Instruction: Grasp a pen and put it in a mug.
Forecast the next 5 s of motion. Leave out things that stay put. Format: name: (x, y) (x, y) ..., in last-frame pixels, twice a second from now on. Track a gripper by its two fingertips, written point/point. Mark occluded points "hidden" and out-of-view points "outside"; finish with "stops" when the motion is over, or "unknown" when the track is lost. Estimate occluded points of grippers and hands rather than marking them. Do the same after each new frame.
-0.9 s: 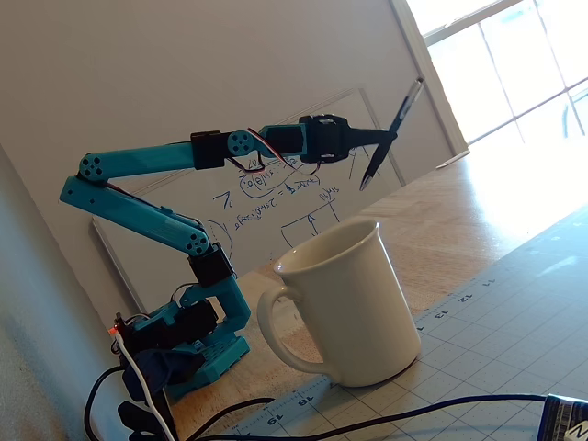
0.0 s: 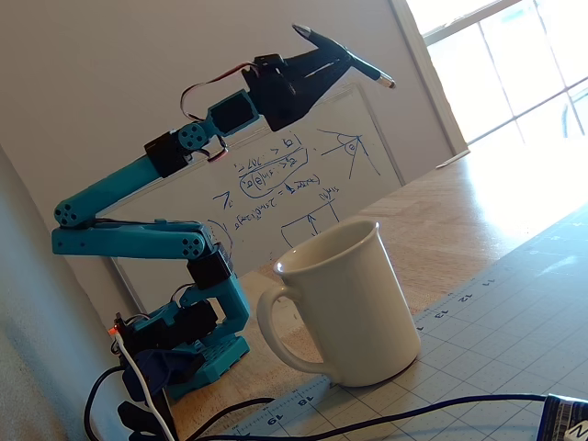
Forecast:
black and silver pen: (345, 56) (319, 46) (307, 103) (310, 127) (300, 144) (290, 180) (316, 238) (345, 275) stops
gripper: (352, 52)/(350, 49) (316, 34)/(319, 36) (302, 87)/(307, 88) (314, 132)/(319, 132) (304, 130)/(309, 130) (288, 182)/(292, 181) (288, 182)/(294, 180) (284, 155)/(294, 148) (321, 110)/(321, 97) (333, 189)/(335, 182) (306, 235)/(308, 229)

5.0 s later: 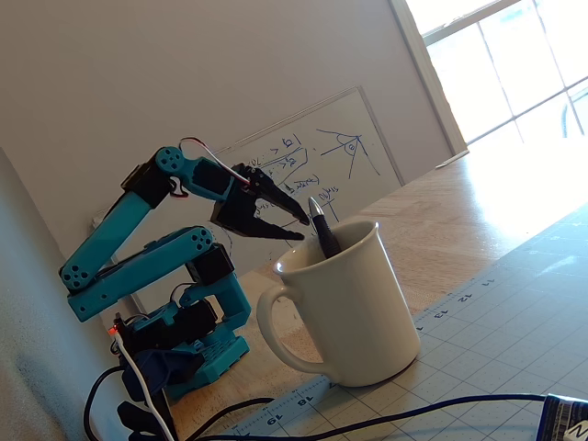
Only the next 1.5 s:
gripper: (306, 235)/(308, 229) (311, 276)/(314, 270) stops

